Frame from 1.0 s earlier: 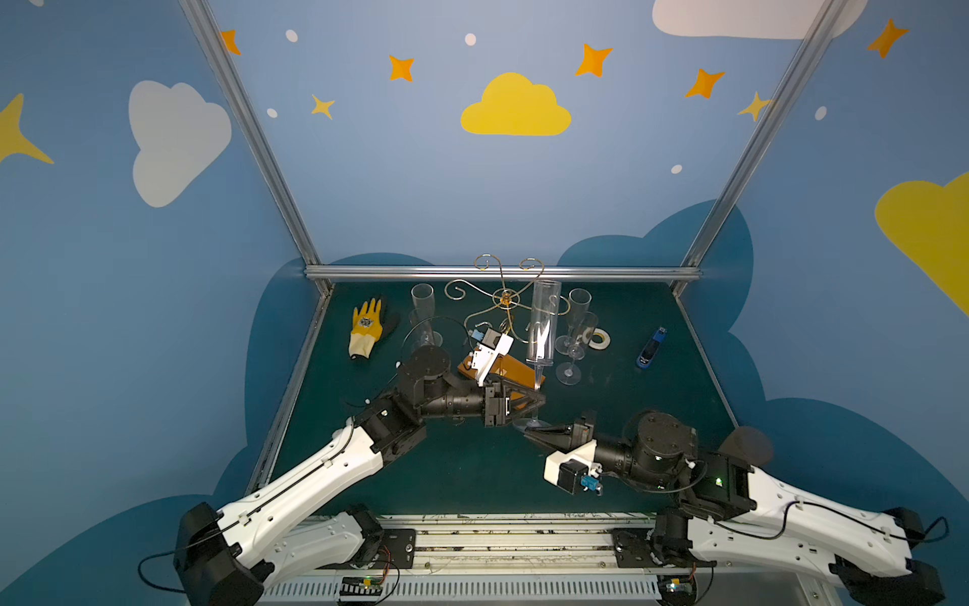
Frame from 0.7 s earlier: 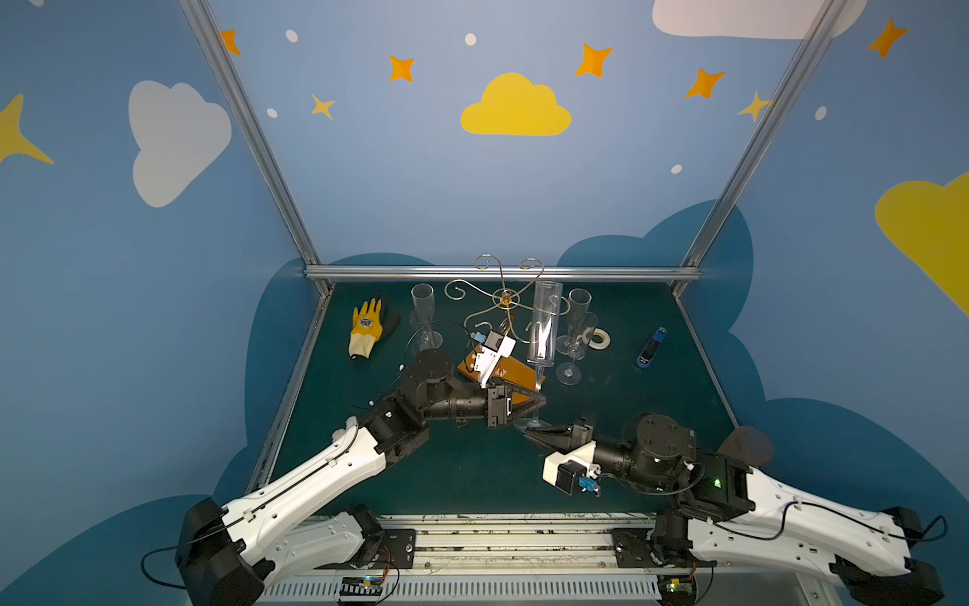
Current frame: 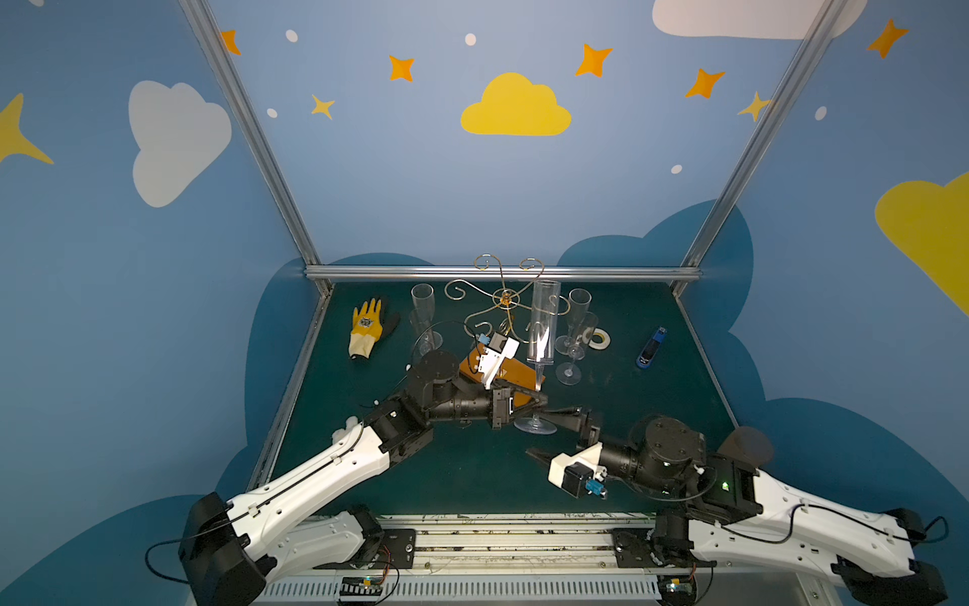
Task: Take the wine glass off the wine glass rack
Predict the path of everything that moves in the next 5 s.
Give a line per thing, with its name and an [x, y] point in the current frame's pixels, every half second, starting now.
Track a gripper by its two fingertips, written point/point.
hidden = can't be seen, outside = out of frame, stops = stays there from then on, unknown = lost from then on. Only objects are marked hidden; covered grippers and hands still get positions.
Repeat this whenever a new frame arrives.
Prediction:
clear wine glass: [542, 341] [522, 324] [541, 335] [549, 345] [551, 347] [555, 366] [572, 388] [577, 387] [578, 384] [578, 379] [577, 370]
left gripper: [548, 397]/[547, 405] [524, 379]/[524, 386] [531, 379]/[530, 386] [539, 381]/[536, 391] [541, 382]/[538, 392] [511, 378]/[533, 405] [481, 374]/[506, 403] [469, 372]/[495, 396] [469, 369]/[495, 394] [472, 368]/[500, 392] [475, 368]/[504, 392]
right gripper: [525, 450]/[538, 412] [565, 400]/[603, 345] [538, 362]/[572, 326] [530, 353]/[568, 331] [533, 348]/[562, 332] [537, 364]/[561, 349] [559, 387]/[580, 377] [567, 383]/[588, 377] [569, 378]/[589, 373] [568, 371]/[587, 367] [565, 362]/[586, 358]

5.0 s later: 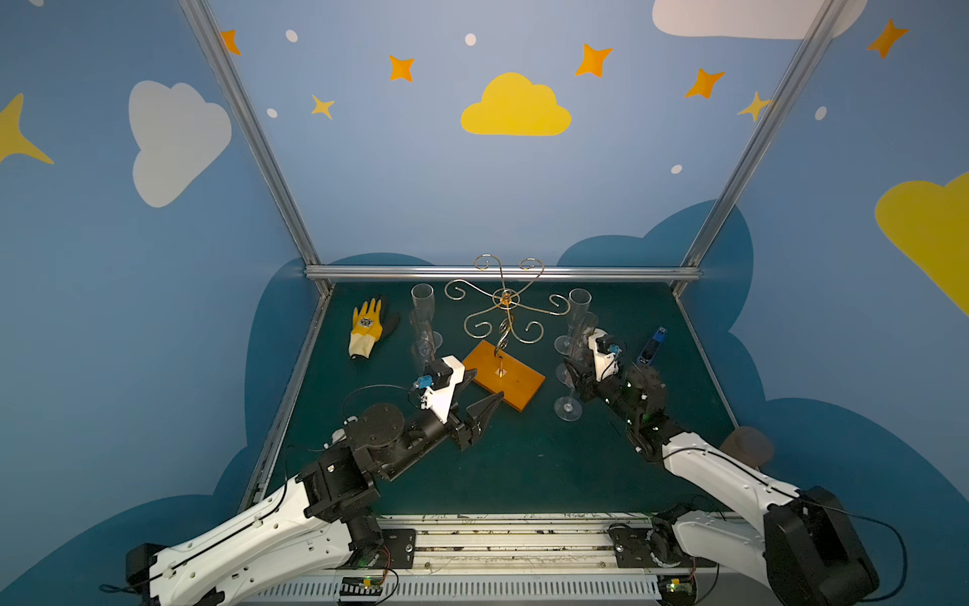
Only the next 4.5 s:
left gripper: [475, 368]/[504, 392] [475, 368]/[504, 392] [475, 368]/[503, 392] [469, 368]/[499, 392] [425, 366]/[466, 388] [361, 355]/[418, 379] [364, 334]/[420, 346] [321, 349]/[372, 350] [332, 362]/[376, 361] [356, 367]/[391, 366]
right gripper: [565, 362]/[586, 358] [564, 362]/[586, 358] [562, 364]/[588, 357] [562, 364]/[591, 356] [570, 364]/[595, 353] [588, 350]/[613, 348] [619, 327]/[644, 332] [653, 329]/[678, 331] [638, 349]/[664, 350] [617, 367]/[643, 367]

